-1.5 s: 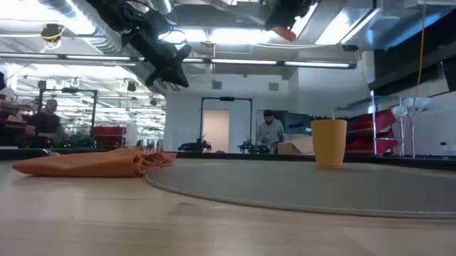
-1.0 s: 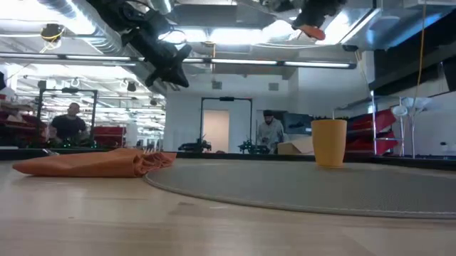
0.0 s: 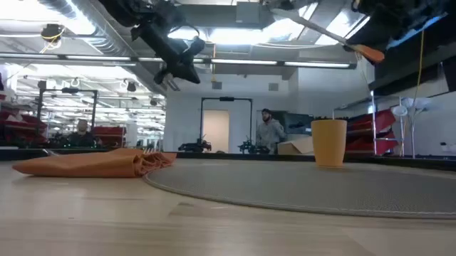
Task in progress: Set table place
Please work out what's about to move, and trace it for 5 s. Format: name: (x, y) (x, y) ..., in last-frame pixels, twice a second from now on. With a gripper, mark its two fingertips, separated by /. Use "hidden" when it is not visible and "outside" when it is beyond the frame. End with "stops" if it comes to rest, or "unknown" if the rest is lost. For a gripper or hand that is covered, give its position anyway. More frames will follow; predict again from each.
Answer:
orange-handled knife: (331, 36) (338, 43) (346, 51) (347, 63) (345, 78) (343, 100) (356, 106) (369, 108) (378, 115) (382, 127) (376, 142)
left gripper: (198, 83)/(200, 82) (205, 80)/(207, 79) (212, 77)/(214, 75) (218, 75)/(220, 73) (221, 73)/(223, 71) (223, 72)/(225, 70) (223, 71)/(226, 69) (225, 70)/(227, 69) (228, 69)/(230, 67) stops
right gripper: (344, 48)/(348, 42) (348, 54)/(350, 47) (352, 60)/(352, 52) (349, 69)/(348, 61) (344, 83)/(341, 74) (344, 104)/(341, 96) (357, 110)/(353, 102) (369, 112)/(364, 104) (373, 119)/(369, 111) (373, 132)/(369, 123) (370, 145)/(365, 138)

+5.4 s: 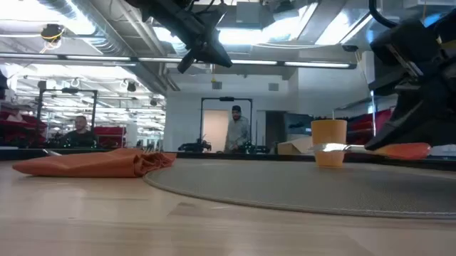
orange-handled knife: (374, 150) (386, 156) (396, 172) (396, 172) (395, 172) (391, 173) (386, 174) (380, 174) (372, 172) (375, 173) (377, 174)
round gray placemat: (328, 186) (328, 186) (328, 186) (328, 186) (326, 186) (318, 186) (310, 185) (304, 183) (309, 181) (315, 180) (317, 180)
folded orange napkin: (98, 164) (98, 164) (98, 164) (98, 164) (97, 164) (93, 163) (89, 163) stops
left gripper: (229, 68)/(232, 65) (229, 68)/(232, 65) (229, 68)/(232, 65) (229, 68)/(232, 65) (230, 67)/(232, 65) (231, 66)/(233, 63) (232, 64)/(234, 62) (234, 62)/(236, 59) (236, 59)/(238, 57) (237, 57)/(239, 54) (227, 91)/(230, 88)
right gripper: (370, 152)/(365, 146) (385, 161)/(380, 154) (412, 179)/(399, 171) (413, 179)/(398, 169) (414, 179)/(393, 166) (406, 176)/(383, 163) (398, 174)/(372, 160) (385, 174)/(355, 157) (379, 171)/(345, 158) (378, 156)/(346, 134) (388, 153)/(365, 137)

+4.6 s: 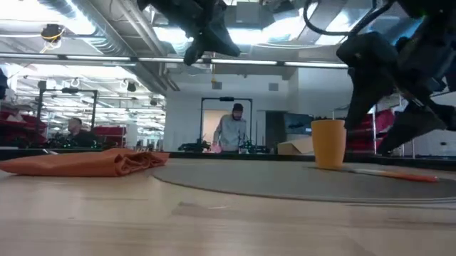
left gripper: (237, 56)/(239, 53) (225, 100)/(228, 97) (213, 143)/(216, 141) (205, 169)/(209, 167) (206, 169)/(210, 166) (206, 169)/(210, 166) (207, 169)/(211, 166) (207, 169)/(212, 166) (207, 169)/(212, 166) (210, 161)/(214, 159) (209, 128)/(214, 126)
right gripper: (378, 152)/(346, 128) (391, 154)/(370, 139) (404, 155)/(393, 149) (398, 152)/(395, 151) (394, 161)/(389, 159) (425, 176)/(415, 175) (420, 177)/(411, 175) (415, 176)/(406, 175) (412, 174)/(403, 173) (403, 159)/(396, 158) (351, 129)/(347, 127)

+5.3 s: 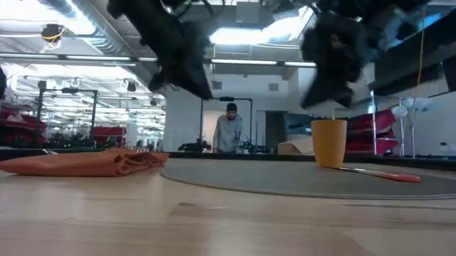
orange-handled spoon: (84, 156) (84, 156) (84, 156) (84, 156) (84, 156) (84, 156) (84, 156) (121, 134) (159, 111) (170, 160) (170, 160)
left gripper: (207, 100)/(212, 98) (113, 97)/(115, 97) (106, 115)/(109, 114) (100, 133)/(103, 132) (97, 153)/(103, 151) (94, 159)/(105, 156) (97, 159)/(100, 157) (126, 133)/(130, 132) (155, 108)/(159, 107) (179, 92)/(182, 91) (150, 130)/(153, 129)
right gripper: (305, 108)/(301, 106) (273, 78)/(270, 73) (270, 74)/(266, 69) (267, 72)/(264, 66) (267, 72)/(264, 66) (267, 72)/(264, 66) (267, 72)/(264, 66) (272, 63)/(269, 58) (277, 55)/(274, 49) stops

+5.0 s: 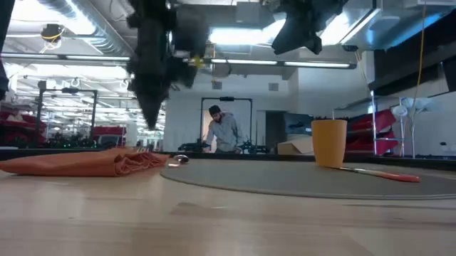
orange-handled spoon: (170, 160) (179, 161) (189, 162) (197, 162) stops
left gripper: (150, 130)/(153, 129) (174, 128)/(177, 126) (198, 125)/(202, 123) (213, 131)/(216, 129) (201, 154)/(206, 152) (221, 127)/(225, 125) (192, 145)/(196, 143) (198, 157)/(203, 153) (200, 157)/(208, 152) (203, 161)/(212, 159) (208, 161)/(213, 159)

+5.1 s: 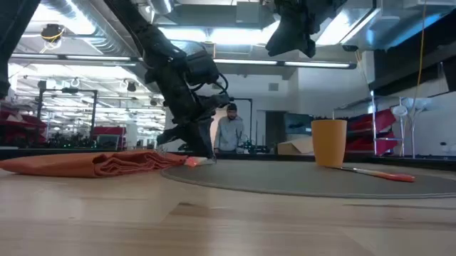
orange-handled spoon: (200, 161) (184, 155) (178, 156) (185, 162) (186, 163) (188, 163) (193, 162) stops
left gripper: (209, 161)/(213, 159) (193, 151)/(196, 150) (188, 144)/(193, 144) (190, 143)/(196, 143) (183, 146)/(188, 144) (186, 151)/(190, 150) (192, 154)/(196, 152) (198, 156)/(202, 154) (189, 159)/(194, 157) (193, 160)/(199, 157) (193, 161)/(199, 159)

